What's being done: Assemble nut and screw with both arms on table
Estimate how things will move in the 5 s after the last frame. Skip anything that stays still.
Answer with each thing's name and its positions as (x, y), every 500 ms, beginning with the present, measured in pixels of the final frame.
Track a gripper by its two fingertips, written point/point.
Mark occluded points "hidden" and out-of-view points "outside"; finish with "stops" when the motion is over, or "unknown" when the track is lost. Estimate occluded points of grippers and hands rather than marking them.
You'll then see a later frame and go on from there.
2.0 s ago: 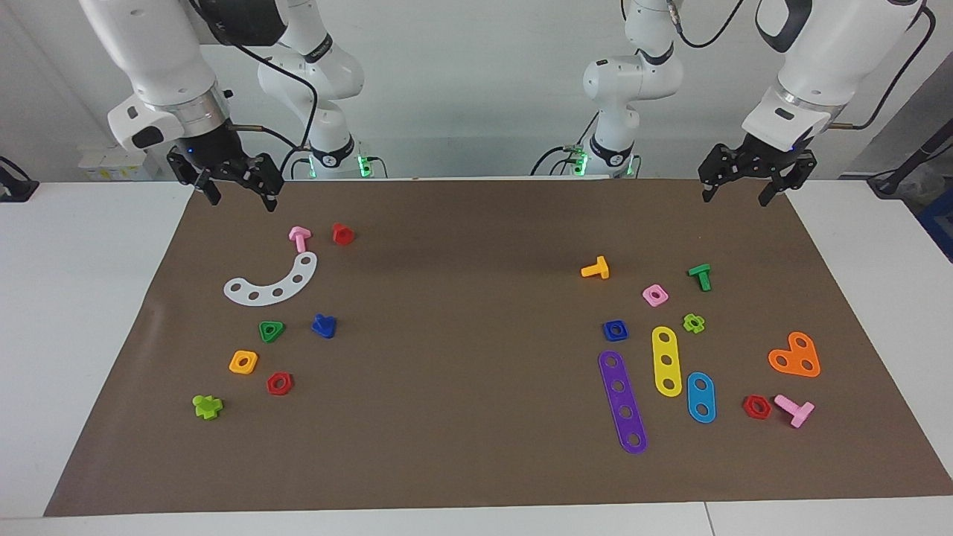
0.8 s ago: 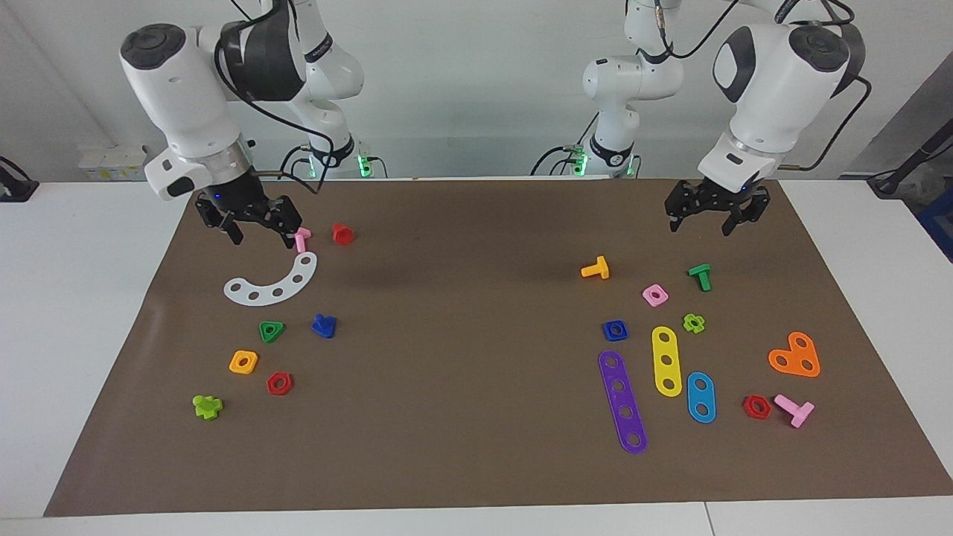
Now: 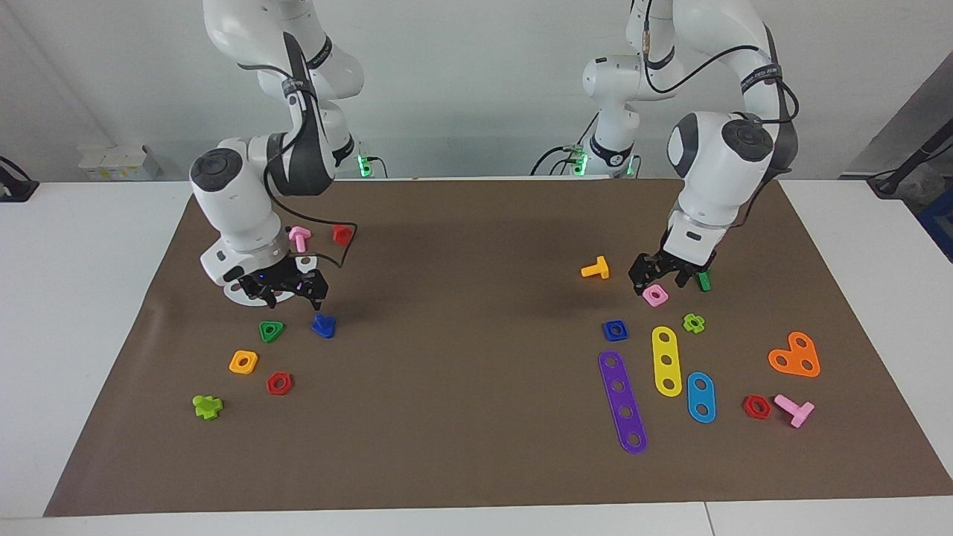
blue screw: (325, 326) (325, 326) (325, 326) (327, 327) (387, 315) (448, 306) (488, 304) stops
blue square nut: (615, 331) (615, 331) (615, 331) (615, 331) (615, 331) (619, 330) (624, 328) (597, 319) (542, 304) (496, 294) (494, 298)
robot's left gripper: (640, 291)/(679, 284) (612, 316)/(646, 308) (600, 329)/(628, 322) (601, 329)/(626, 323) (604, 328)/(623, 324) (605, 328)/(622, 324) (611, 324)/(630, 320) (587, 316)/(606, 310) (521, 297)/(540, 292) (483, 290)/(501, 285) (482, 298)/(499, 292)
robot's right gripper: (274, 304)/(315, 306) (299, 325)/(336, 325) (306, 323)/(333, 324) (318, 325)/(326, 325) (380, 314)/(388, 315) (450, 298)/(459, 298) (485, 300)/(493, 301) (472, 297)/(503, 300) (404, 290)/(447, 296) (297, 258)/(344, 263) (250, 233)/(300, 240)

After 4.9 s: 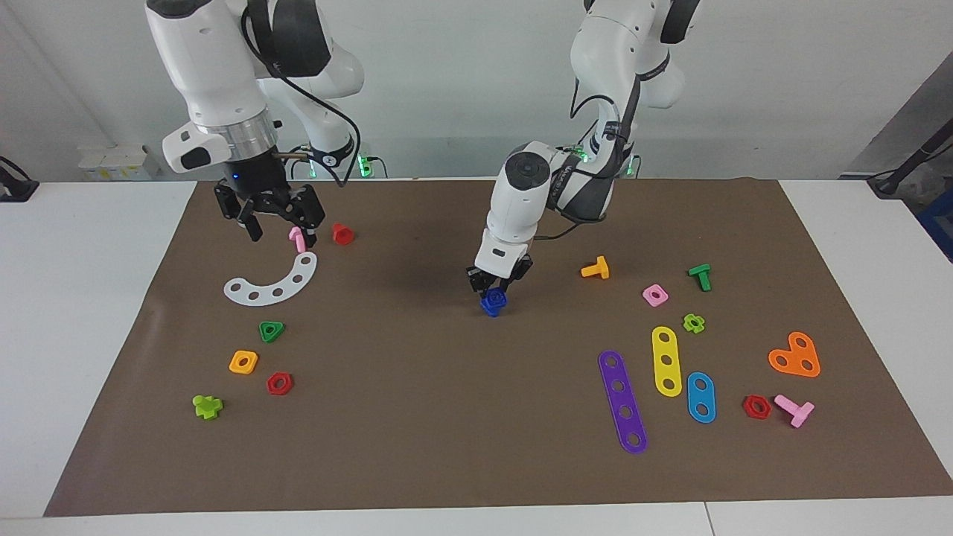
robot's left gripper: (482, 296)/(500, 291) (482, 298)/(500, 293) (482, 298)/(499, 292) (483, 292)/(501, 287) (482, 294)/(499, 288) (478, 297)/(495, 292) (473, 302)/(509, 291) (542, 311)/(583, 299) (663, 293)/(706, 290) (698, 246)/(744, 244) (717, 214)/(768, 211)
robot's right gripper: (260, 238)/(310, 244) (224, 225)/(276, 231) (229, 223)/(280, 230) (229, 222)/(280, 228) (230, 221)/(281, 228) (230, 221)/(281, 228) (231, 221)/(282, 227) (231, 221)/(283, 227) (229, 220)/(281, 227) (231, 219)/(283, 226) (233, 209)/(285, 215)

